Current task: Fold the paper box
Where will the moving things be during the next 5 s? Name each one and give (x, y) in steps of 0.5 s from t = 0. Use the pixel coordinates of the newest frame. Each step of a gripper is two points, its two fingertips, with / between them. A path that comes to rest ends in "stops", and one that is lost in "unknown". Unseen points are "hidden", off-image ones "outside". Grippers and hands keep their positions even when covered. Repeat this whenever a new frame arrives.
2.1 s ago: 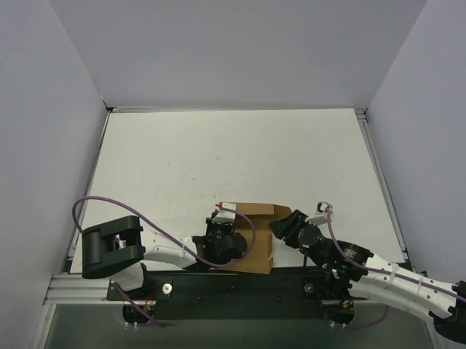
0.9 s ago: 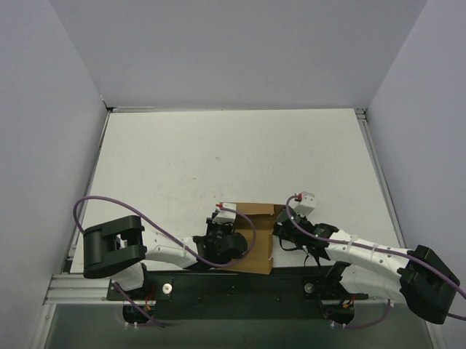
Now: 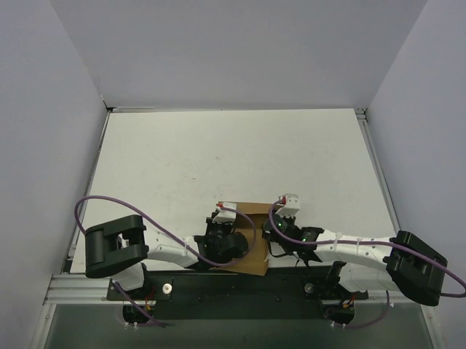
robot's right gripper: (264, 225)/(266, 226) (261, 224)/(265, 225) (255, 227)/(263, 228) (269, 216)/(283, 218) (293, 214)/(305, 219) (277, 219)/(286, 220) (268, 224)/(278, 223) (263, 230)/(272, 227) (263, 230)/(272, 226) (262, 223)/(271, 220) (270, 218)/(275, 217)

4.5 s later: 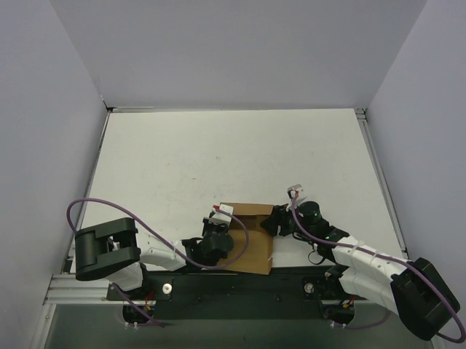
brown cardboard box: (245, 236) (250, 235) (256, 234) (260, 233) (255, 233) (249, 237) stops
robot's left gripper: (218, 216)/(220, 216) (221, 216)/(222, 216) (227, 216)/(229, 216) (229, 216)/(231, 217) (224, 214)/(226, 214) (222, 212)/(231, 216) (218, 215)/(235, 226) (215, 210)/(229, 214) (220, 207)/(231, 209) (225, 207)/(230, 209) (219, 199)/(232, 202)
robot's right gripper: (262, 223)/(271, 219) (271, 218)/(276, 217) (280, 215)/(284, 215) (284, 212)/(286, 212) (277, 212)/(292, 213) (271, 218)/(287, 217) (273, 210)/(286, 214) (277, 218)/(286, 223) (279, 221)/(287, 226) (280, 222)/(285, 225) (280, 215)/(295, 217)

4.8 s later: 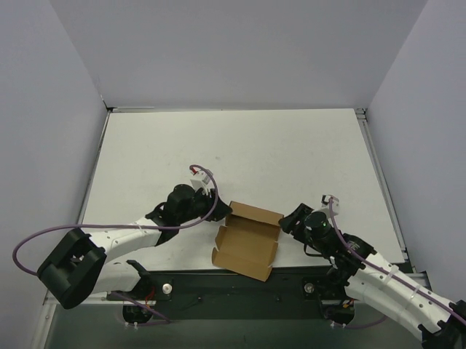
brown cardboard box: (248, 238) (248, 238) (248, 238) (250, 237) (251, 224) (250, 211) (249, 207) (245, 207) (236, 206) (226, 204) (226, 204)
robot's left gripper: (224, 207)/(232, 209) (206, 181)/(221, 183) (175, 166)/(192, 166) (170, 178)/(188, 180) (169, 178)/(187, 179) (168, 177)/(185, 179) (173, 181)/(190, 183) (181, 188)/(197, 190) (169, 179)/(187, 181) (167, 178)/(185, 181) (186, 195)/(201, 201)
robot's right gripper: (281, 221)/(289, 226) (266, 218)/(282, 210) (256, 225)/(267, 214) (259, 218)/(264, 212) (268, 208)/(269, 207) (273, 213)/(274, 213) (255, 212)/(266, 215) (278, 215)/(290, 218) (236, 230)/(247, 228) (253, 198)/(267, 197) (254, 193)/(268, 189)

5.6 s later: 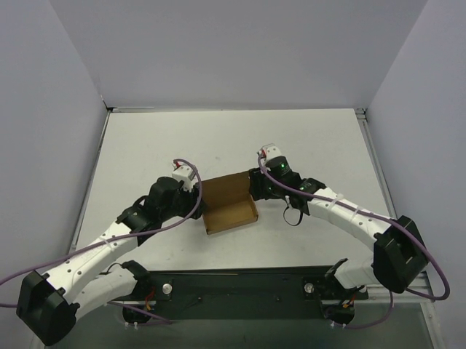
brown cardboard box: (226, 204) (228, 205) (232, 208) (235, 211) (237, 219) stops
robot's left gripper: (195, 202)/(207, 205) (201, 202)/(203, 202) (205, 201)/(205, 201) (211, 210)/(212, 210) (210, 225)/(210, 226) (210, 225)/(211, 225) (207, 230)/(219, 237) (211, 217)/(228, 231) (199, 197)/(215, 197) (206, 204)/(219, 203) (207, 213)/(217, 212)
robot's right gripper: (251, 189)/(260, 186) (252, 187)/(254, 186) (252, 190)/(253, 190) (257, 203)/(259, 203) (250, 218)/(267, 214) (259, 240)/(276, 234) (269, 210)/(290, 210) (265, 203)/(283, 208) (258, 210)/(273, 215) (259, 214)/(271, 220) (261, 219)/(271, 224)

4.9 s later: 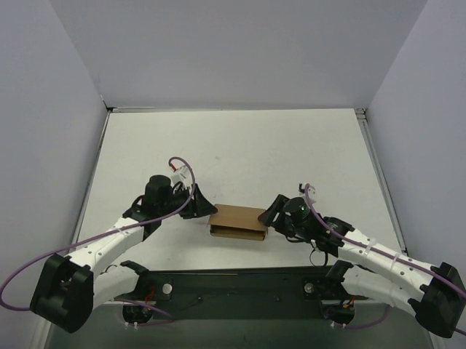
brown cardboard box: (238, 222) (238, 225) (240, 228) (240, 227) (240, 226) (240, 224) (240, 223) (240, 225) (242, 228) stops
robot's left gripper: (208, 210)/(218, 209) (205, 216)/(216, 216) (205, 225)/(215, 226) (200, 215)/(215, 217) (190, 171)/(207, 176) (182, 181)/(200, 185) (183, 181)/(200, 186) (183, 182)/(200, 186) (184, 182)/(201, 187) (191, 190)/(206, 194) (203, 202)/(217, 206)
robot's right gripper: (260, 217)/(270, 222) (262, 226)/(272, 231) (263, 229)/(273, 233) (260, 226)/(279, 226) (237, 239)/(254, 222) (231, 250)/(240, 230) (236, 239)/(238, 232) (238, 224)/(238, 223) (236, 242)/(236, 240) (227, 253)/(240, 227) (260, 220)/(284, 219)

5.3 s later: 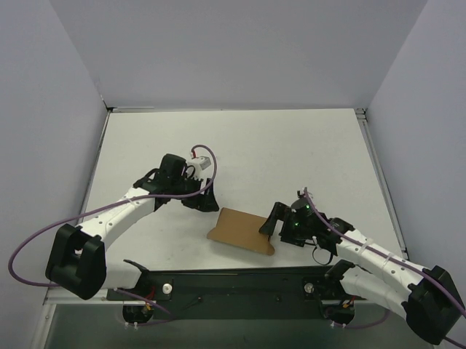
brown cardboard box: (243, 230) (246, 232) (247, 226) (248, 223) (249, 221) (250, 218) (250, 218) (250, 217) (250, 217) (256, 215) (262, 213)
robot's left gripper: (204, 204)/(219, 209) (206, 206)/(221, 210) (214, 213)/(227, 217) (217, 213)/(230, 216) (227, 214)/(233, 213) (226, 212)/(231, 208) (225, 213)/(230, 208) (224, 212)/(229, 207) (225, 211)/(229, 206) (198, 189)/(204, 180) (191, 187)/(202, 183)
robot's right gripper: (261, 230)/(280, 238) (267, 230)/(274, 236) (273, 230)/(273, 230) (274, 230)/(274, 230) (274, 229)/(275, 229) (257, 232)/(277, 225) (232, 237)/(251, 217) (235, 235)/(247, 217) (248, 225)/(253, 216) (252, 226)/(259, 215) (251, 220)/(259, 211)

